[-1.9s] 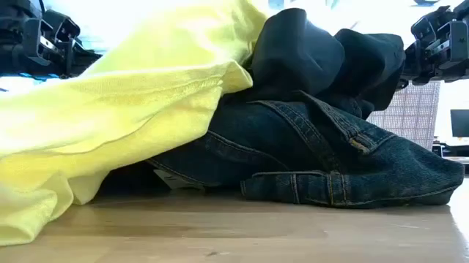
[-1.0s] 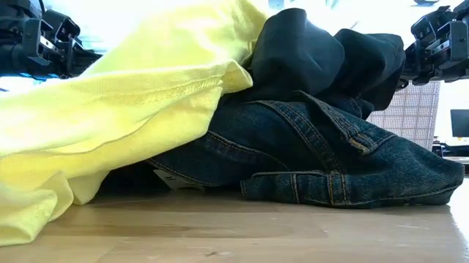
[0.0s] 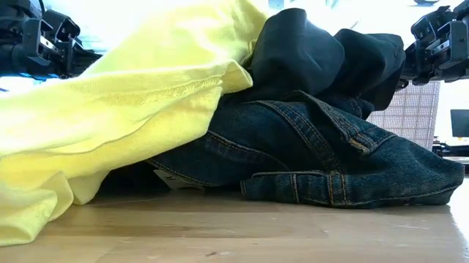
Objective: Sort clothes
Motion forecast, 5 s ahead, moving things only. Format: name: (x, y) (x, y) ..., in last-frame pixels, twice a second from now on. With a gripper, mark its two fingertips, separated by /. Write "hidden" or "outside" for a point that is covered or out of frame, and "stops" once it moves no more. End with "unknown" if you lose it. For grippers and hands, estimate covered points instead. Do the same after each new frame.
yellow shirt: (125, 110) (125, 110) (125, 110) (125, 110) (125, 110) (125, 110) (125, 110) (125, 110) (127, 113) (128, 119) (129, 121)
robot's left gripper: (124, 67)/(123, 67) (124, 67)/(123, 67) (124, 66)/(124, 66) (124, 55)/(124, 55) (124, 55)/(124, 55) (124, 40)/(124, 40) (125, 42)/(125, 42) (125, 43)/(125, 42) (126, 44)/(126, 43) (126, 44)/(125, 44) (126, 48)/(126, 48)
robot's right gripper: (363, 83)/(363, 83) (363, 83)/(363, 83) (385, 10)/(385, 10) outside outside outside outside (175, 69)/(177, 73) (189, 143)/(191, 140) (177, 123)/(178, 123) (190, 9)/(191, 9)

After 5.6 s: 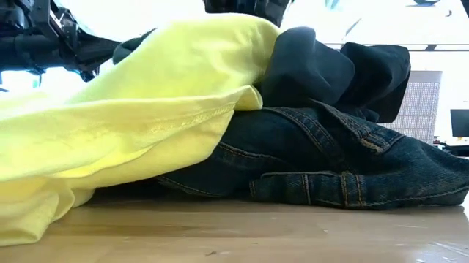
maroon sock: hidden hidden hidden hidden hidden hidden (255, 9) (302, 24) (329, 34) (379, 64) (358, 35)
dark green garment: (158, 66) (151, 64) (144, 62) (143, 62) (143, 62) (190, 36) (187, 26) (215, 26) (216, 28) (226, 31) (229, 28)
robot's right gripper: (228, 106)/(228, 108) outside/(204, 7) (167, 51)/(177, 63) (182, 136)/(192, 141) (183, 95)/(184, 95) outside (243, 19)/(241, 23) (322, 97)/(313, 108) (282, 4)/(275, 21) (316, 101)/(311, 100) outside

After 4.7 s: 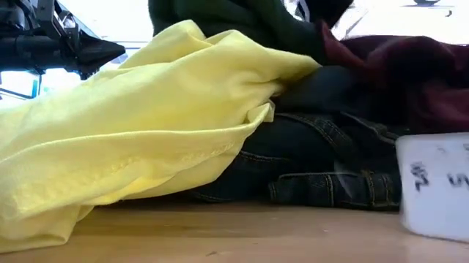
maroon sock: (407, 82) (326, 4) (324, 37) (331, 43) (332, 42) (333, 40) (298, 18) (301, 23) (317, 33) stops
dark green garment: (234, 33) (226, 26) (218, 34) (212, 38) (211, 39) (210, 39) (182, 51) (159, 61) (154, 62) stops
robot's left gripper: (128, 52)/(127, 52) (127, 52)/(127, 51) (127, 52)/(127, 51) (129, 54)/(128, 53) (128, 53)/(128, 53) (129, 53)/(129, 53) (128, 53)/(128, 53) (128, 53)/(128, 53) (128, 53)/(128, 53) (129, 62)/(129, 62) (131, 75)/(131, 75)
robot's right gripper: (301, 81)/(301, 81) outside outside (240, 38)/(240, 49) (276, 30)/(279, 47) (265, 14)/(266, 16) outside (310, 21)/(310, 21) (320, 93)/(321, 91) (326, 66)/(333, 60) (320, 21)/(330, 16)

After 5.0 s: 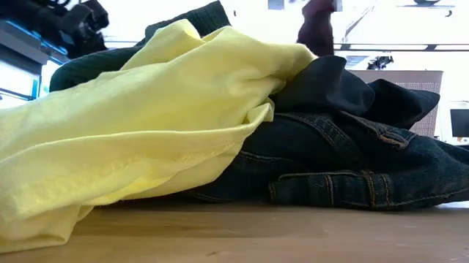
pink sock: hidden hidden hidden hidden hidden hidden hidden hidden hidden (198, 5) (183, 6)
dark green garment: (154, 62) (154, 62) (154, 62) (154, 62) (154, 62) (157, 59) (159, 55) stops
robot's left gripper: (131, 75)/(131, 75) (137, 76)/(137, 76) (124, 88)/(124, 88) (119, 80)/(118, 78) (137, 101)/(131, 89) (230, 59)/(221, 32) (148, 68)/(137, 61) (131, 123)/(126, 120) (156, 88)/(156, 88) outside outside
robot's right gripper: (320, 21)/(330, 16) (325, 64)/(335, 61) (320, 66)/(331, 65) (294, 22)/(303, 26) (295, 9)/(304, 15) (295, 9)/(305, 16) (295, 10)/(305, 16) (287, 25)/(295, 27) (287, 24)/(295, 26) outside/(236, 1) outside

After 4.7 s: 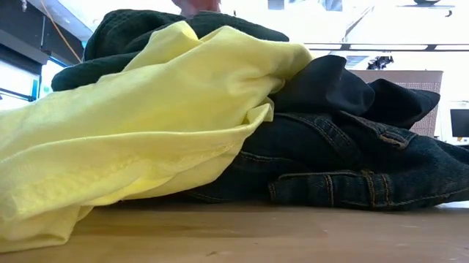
pink sock: (196, 5) (189, 6) (238, 9) (298, 33) (332, 55) hidden hidden hidden hidden hidden hidden
dark green garment: (161, 53) (161, 53) (161, 53) (161, 53) (161, 53) (161, 53) (161, 53) (161, 53) (161, 53) (171, 46) (184, 37)
robot's left gripper: outside outside outside (148, 14)/(147, 7) (145, 21)/(145, 15) (139, 24)/(139, 16) (101, 24)/(93, 12) (9, 93)/outside (3, 153)/outside outside (111, 21)/(110, 21)
robot's right gripper: outside outside (220, 9)/(221, 9) (306, 45)/(307, 44) (324, 73)/(329, 72) (332, 65)/(339, 62) (306, 30)/(311, 31) (292, 26)/(297, 26) (292, 17)/(297, 16) (291, 16)/(296, 15) (292, 1)/(298, 2)

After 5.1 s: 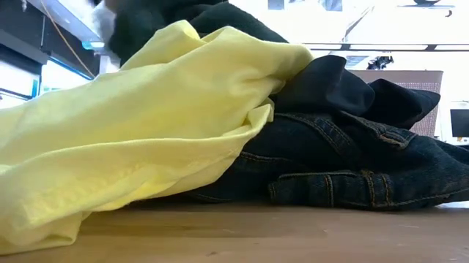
gray sock: (106, 16) (241, 7) hidden hidden hidden hidden hidden hidden hidden hidden (248, 15)
dark green garment: (187, 35) (166, 52) (161, 56) (161, 56) (161, 56) (158, 55) (152, 54) stops
robot's left gripper: outside outside (303, 36)/(307, 33) (259, 31)/(262, 25) (179, 35)/(180, 25) (136, 94)/(128, 82) (118, 115)/(103, 101) (114, 113)/(99, 98) (115, 112)/(100, 97) stops
robot's right gripper: outside outside outside outside outside (181, 53)/(190, 60) (169, 114)/(179, 116) (183, 154)/(195, 152) (192, 164)/(197, 163) (189, 114)/(189, 113) (256, 22)/(256, 22)

